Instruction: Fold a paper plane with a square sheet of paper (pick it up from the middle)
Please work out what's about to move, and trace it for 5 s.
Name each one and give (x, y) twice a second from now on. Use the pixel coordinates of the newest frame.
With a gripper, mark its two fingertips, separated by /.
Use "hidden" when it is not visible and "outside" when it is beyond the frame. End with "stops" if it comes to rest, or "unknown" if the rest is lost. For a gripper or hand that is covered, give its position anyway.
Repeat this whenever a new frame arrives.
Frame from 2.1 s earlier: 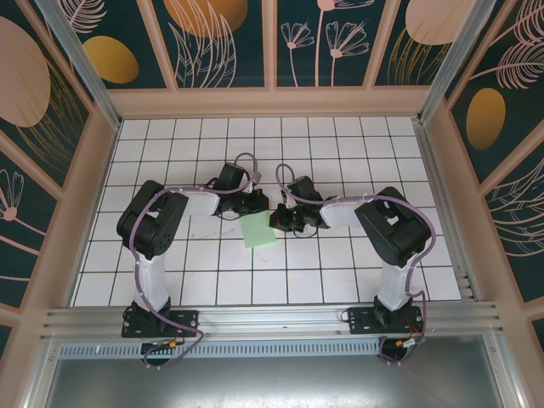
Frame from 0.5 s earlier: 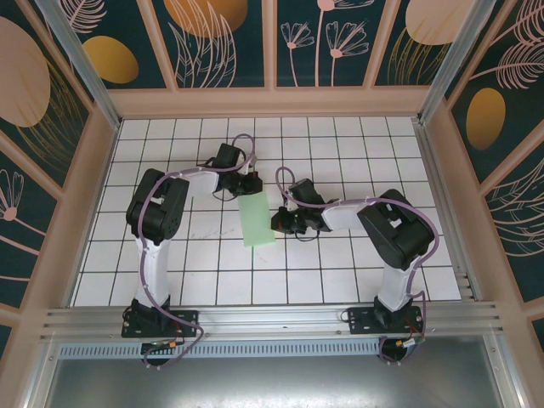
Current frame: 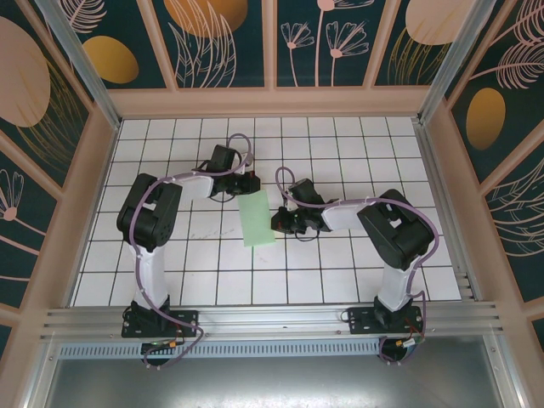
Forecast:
robot's left gripper: (260, 186)/(260, 186) (264, 185)/(265, 185) (266, 194)/(267, 194) (268, 190)/(268, 190) (268, 185)/(269, 185) (235, 156)/(250, 153) (194, 193)/(219, 181) (214, 216)/(236, 205) (227, 224)/(246, 212) (235, 235)/(249, 226) (236, 242)/(251, 234)
robot's right gripper: (272, 228)/(273, 228) (272, 228)/(273, 228) (272, 228)/(273, 228) (272, 228)/(273, 228) (272, 228)/(273, 228) (270, 220)/(272, 220) (258, 197)/(266, 199) (264, 198)/(273, 200) (269, 197)/(278, 200) (275, 198)/(282, 200) (275, 198)/(282, 200)

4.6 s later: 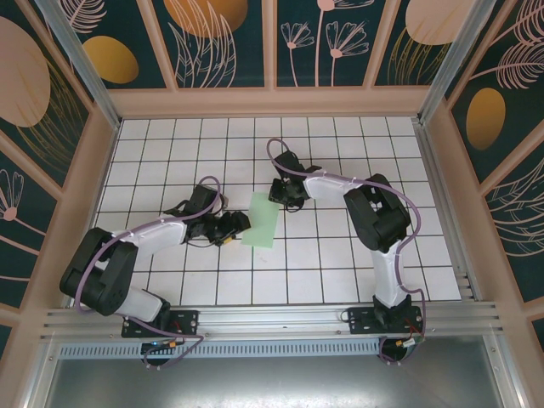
robot's left gripper: (235, 236)/(249, 228) (237, 242)/(251, 234) (243, 240)/(255, 234) (248, 236)/(260, 229) (243, 233)/(258, 226) (247, 233)/(261, 227) (251, 232)/(261, 228) (223, 211)/(239, 202) (190, 215)/(211, 199) stops
robot's right gripper: (275, 198)/(282, 200) (275, 198)/(282, 200) (275, 198)/(282, 200) (275, 199)/(282, 201) (275, 199)/(282, 201) (275, 199)/(282, 201) (275, 199)/(282, 201) (270, 197)/(282, 198) (242, 228)/(262, 222) (246, 235)/(267, 229) (252, 233)/(266, 230)

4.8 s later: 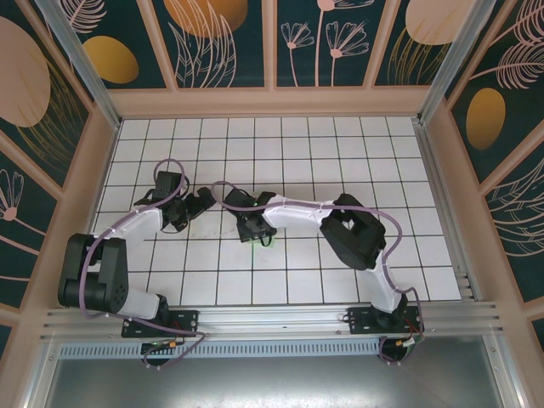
robot's left gripper: (191, 218)/(212, 201) (194, 219)/(214, 202) (197, 218)/(217, 201) (202, 215)/(220, 200) (230, 214)/(239, 204) (242, 216)/(249, 209) (248, 217)/(253, 212) (250, 217)/(255, 213) (252, 217)/(254, 215) (252, 217)/(254, 215) (252, 223)/(255, 220)
robot's right gripper: (249, 234)/(265, 230) (252, 232)/(266, 230) (250, 232)/(266, 230) (252, 231)/(266, 230) (254, 232)/(266, 230) (254, 233)/(266, 230) (254, 233)/(266, 230) (252, 232)/(266, 228) (260, 211)/(267, 210) (266, 203)/(270, 203) (269, 206)/(273, 207)

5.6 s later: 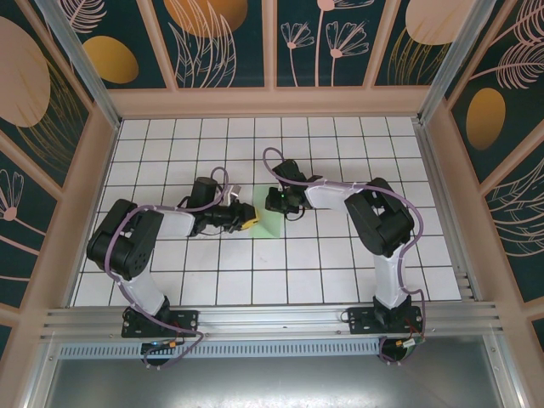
robot's left gripper: (258, 220)/(260, 217) (263, 216)/(266, 211) (262, 217)/(265, 214) (262, 216)/(264, 214) (262, 216)/(264, 214) (263, 214)/(265, 213) (267, 212)/(269, 210) (270, 213)/(272, 212) stops
robot's right gripper: (269, 206)/(273, 207) (268, 206)/(273, 207) (271, 200)/(278, 203) (268, 213)/(276, 216) (268, 216)/(273, 218) (275, 212)/(275, 212) stops

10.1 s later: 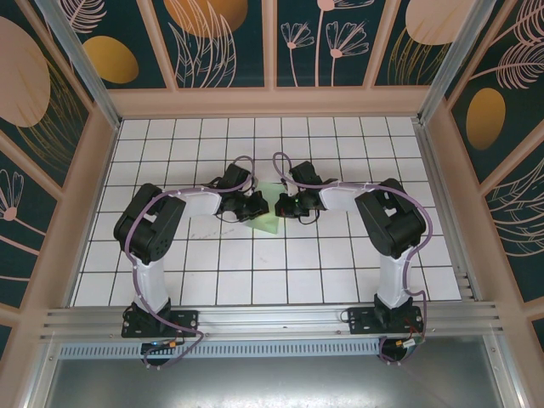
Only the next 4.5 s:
robot's left gripper: (267, 212)/(268, 212) (265, 212)/(266, 212) (248, 202)/(249, 202) (258, 201)/(259, 201) (262, 214)/(263, 214) stops
robot's right gripper: (277, 214)/(278, 214) (278, 214)/(279, 214) (278, 214)/(278, 214) (277, 213)/(278, 213) (277, 213)/(278, 213) (277, 205)/(278, 205) (265, 218)/(266, 218) (268, 222)/(268, 222) (270, 224)/(270, 224) (272, 225)/(272, 225)

